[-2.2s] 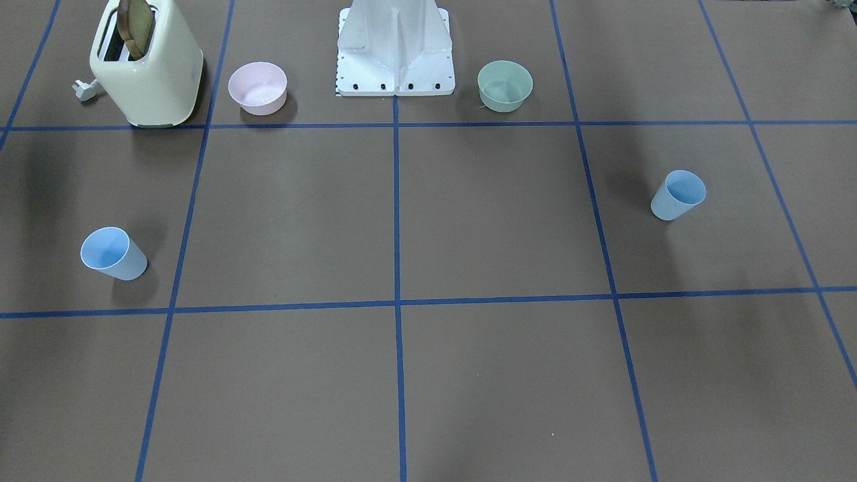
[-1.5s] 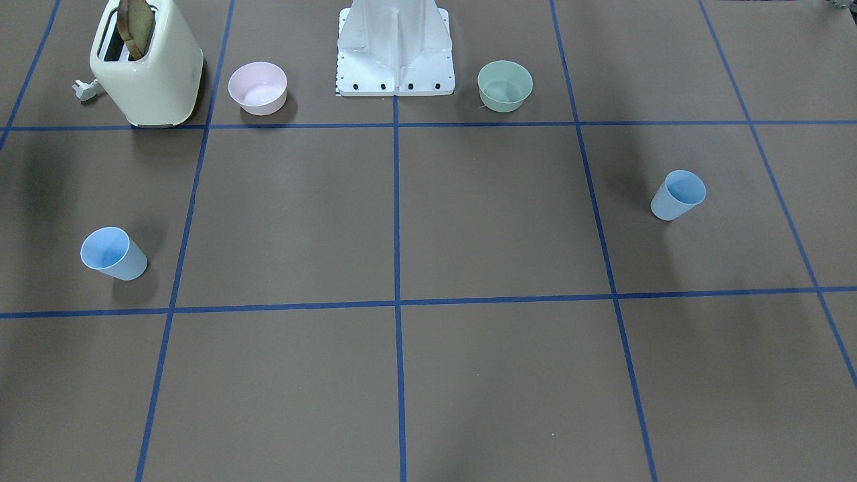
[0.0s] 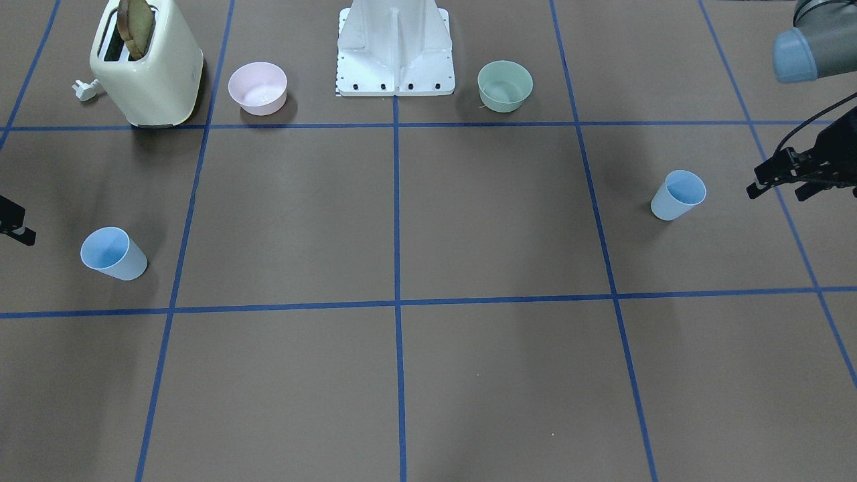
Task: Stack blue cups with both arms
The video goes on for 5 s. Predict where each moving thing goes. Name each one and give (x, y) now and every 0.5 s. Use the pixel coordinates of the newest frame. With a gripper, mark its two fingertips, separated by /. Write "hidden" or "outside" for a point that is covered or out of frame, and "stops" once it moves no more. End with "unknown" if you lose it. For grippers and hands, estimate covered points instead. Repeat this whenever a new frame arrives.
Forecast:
light blue cup: (678, 195) (678, 195) (678, 195) (678, 195) (678, 195) (678, 195) (675, 194) (671, 190) (625, 198) (574, 207) (527, 214)
robot's left gripper: (796, 198)/(751, 195) (760, 181)/(719, 175) (735, 177)/(695, 172) (722, 182)/(689, 179) (716, 195)/(686, 192) (710, 194)/(686, 191) (700, 193)/(686, 191) (691, 191)/(689, 190) (680, 187)/(679, 187) (623, 204)/(622, 205) (537, 209)/(536, 209)
robot's right gripper: (25, 241)/outside (53, 235)/(3, 249) (74, 234)/(28, 249) (77, 234)/(31, 249) (78, 234)/(32, 250) (79, 234)/(32, 250) (79, 234)/(33, 250) (79, 234)/(33, 250) (80, 234)/(35, 250) (84, 236)/(40, 253) (94, 240)/(53, 257)

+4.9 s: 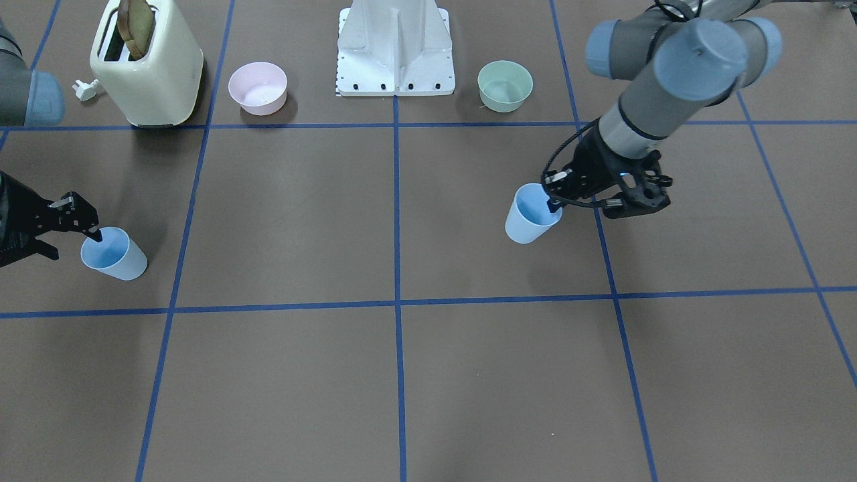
light blue cup: (533, 214) (499, 216) (464, 217) (430, 218) (420, 218) (410, 217) (404, 218) stops
light blue cup: (114, 253) (114, 253) (114, 253) (114, 253) (121, 261) (128, 268) (146, 275) (182, 275) (244, 259) (332, 227) (384, 207)
robot's left gripper: (553, 208)/(552, 208) (502, 208)/(501, 208) (471, 209)/(470, 209) (450, 211)/(448, 211) (445, 209)/(444, 209) (429, 208)/(427, 208) (424, 212)/(423, 212) (421, 212)/(419, 212) (440, 207)/(408, 207) (519, 206)/(470, 205) (596, 226)/(544, 224)
robot's right gripper: (94, 239)/(52, 255) (93, 245)/(56, 260) (95, 247)/(66, 259) (93, 253)/(80, 259) (87, 258)/(85, 259) (92, 272)/(90, 272) (113, 283)/(111, 284) (141, 284)/(140, 284) (216, 265)/(214, 265) (317, 231)/(315, 232) (377, 202)/(375, 202)

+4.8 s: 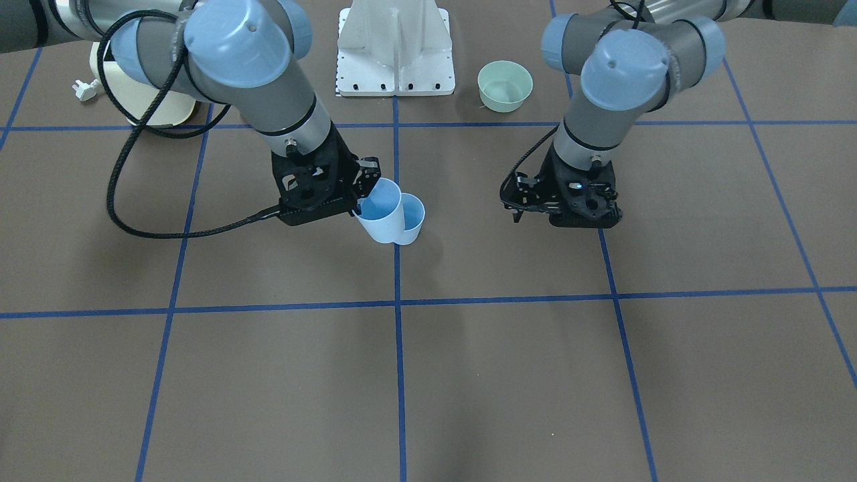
light blue cup: (380, 210) (388, 204) (395, 198) (403, 191) (402, 193) (403, 210) stops
robot's left gripper: (569, 220)/(518, 217) (607, 229)/(556, 227) (611, 230)/(560, 228) (612, 230)/(562, 228) (613, 230)/(562, 228) (613, 230)/(563, 228) (621, 232)/(569, 231) (669, 244)/(614, 238) (782, 256)/(723, 245) outside outside
robot's right gripper: (359, 213)/(357, 213) (379, 198)/(377, 198) (382, 194)/(381, 194) (382, 194)/(381, 195) (381, 195)/(380, 196) (385, 194)/(376, 197) (388, 195)/(349, 205) (321, 235)/(263, 250) (247, 292)/(182, 311) (120, 322)/(51, 332) outside

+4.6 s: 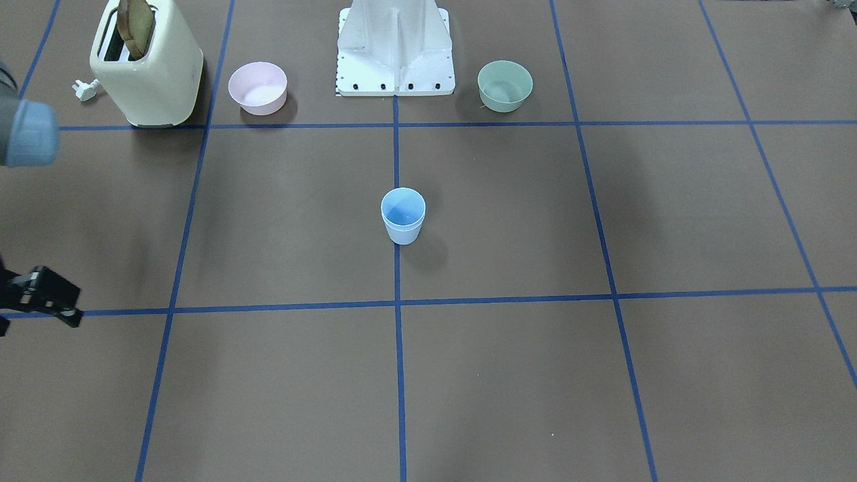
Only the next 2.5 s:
robot's right gripper: (68, 322)/outside outside outside outside outside outside

